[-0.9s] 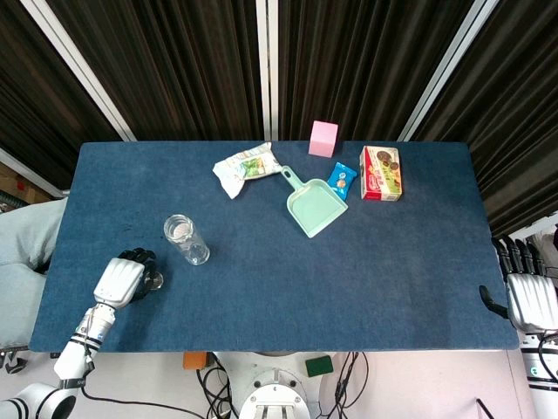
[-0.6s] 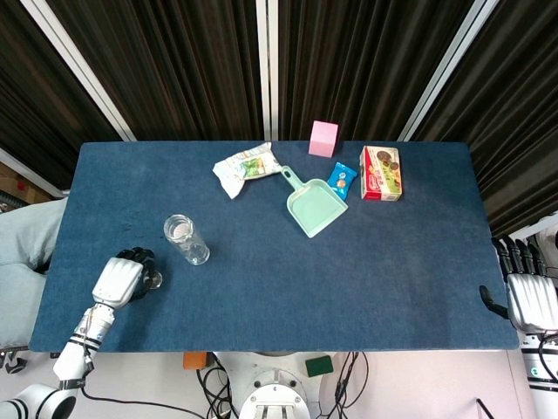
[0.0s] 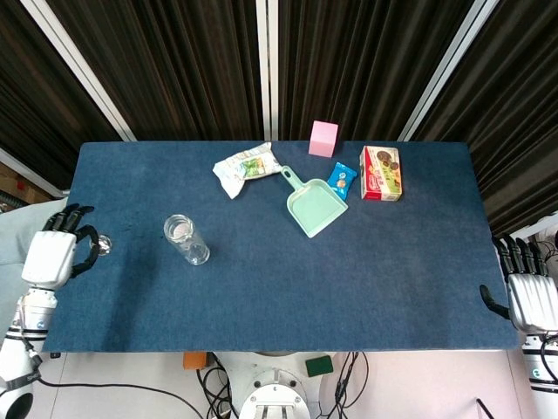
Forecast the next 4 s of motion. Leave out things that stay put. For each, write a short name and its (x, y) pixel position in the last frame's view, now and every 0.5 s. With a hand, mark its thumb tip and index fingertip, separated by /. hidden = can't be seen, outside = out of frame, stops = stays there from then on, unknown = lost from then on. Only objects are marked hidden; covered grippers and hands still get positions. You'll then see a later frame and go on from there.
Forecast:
small round metal tea strainer: (102, 245) (119, 217) (164, 220) (173, 222) (176, 225) stops
left robot hand: (96, 249)/(95, 239) (112, 222)/(112, 213) (162, 222)/(164, 214) (172, 223)/(175, 215) (172, 225)/(175, 218) (173, 226)/(176, 219) (170, 225)/(176, 211) (151, 227)/(152, 191) (140, 229)/(137, 178)

